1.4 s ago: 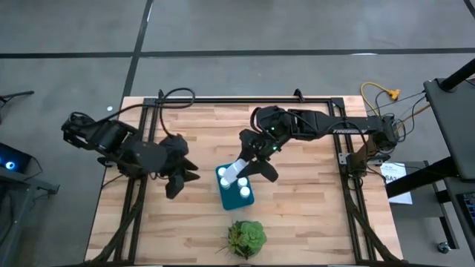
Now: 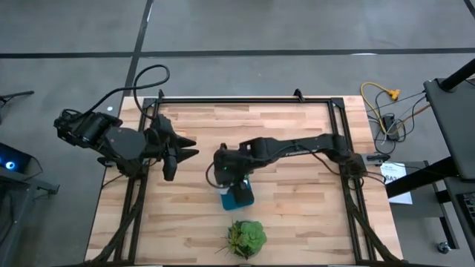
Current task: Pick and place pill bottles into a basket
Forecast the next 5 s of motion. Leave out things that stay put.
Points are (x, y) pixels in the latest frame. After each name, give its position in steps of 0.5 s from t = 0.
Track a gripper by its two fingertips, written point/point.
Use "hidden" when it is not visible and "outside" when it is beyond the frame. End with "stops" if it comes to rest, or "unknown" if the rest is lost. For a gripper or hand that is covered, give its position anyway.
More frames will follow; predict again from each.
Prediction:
white pill bottle: (225, 186) hidden hidden hidden hidden hidden (230, 200) stops
robot's left gripper: (196, 144)/(198, 150) (195, 143)/(198, 150) (194, 142)/(196, 149) (194, 142)/(196, 149) (194, 142)/(196, 149) (195, 142)/(197, 149) (194, 143)/(196, 149) (178, 138)/(179, 145) (175, 137)/(176, 145) (155, 130)/(153, 137) (160, 136)/(159, 142)
robot's right gripper: (228, 191)/(225, 183) (230, 197)/(227, 189) (232, 201)/(229, 193) (234, 202)/(231, 195) (235, 203)/(233, 196) (232, 201)/(229, 192) (232, 206)/(229, 192) (220, 192)/(217, 176) (277, 159)/(272, 139) (343, 128)/(338, 109) (346, 138)/(339, 125)

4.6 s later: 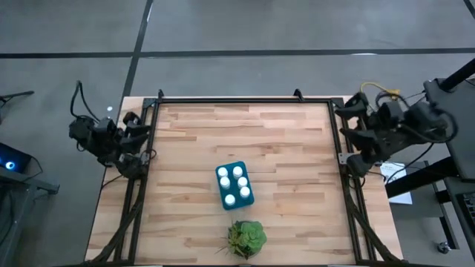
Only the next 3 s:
robot's left gripper: (157, 133)/(155, 140) (164, 139)/(163, 146) (175, 141)/(176, 145) (179, 145)/(181, 150) (181, 147)/(183, 152) stops
robot's right gripper: (342, 129)/(336, 112) (345, 141)/(338, 128) (302, 158)/(303, 148) (300, 159)/(302, 146) (303, 155)/(305, 142) (309, 149)/(310, 137) (321, 138)/(322, 125)

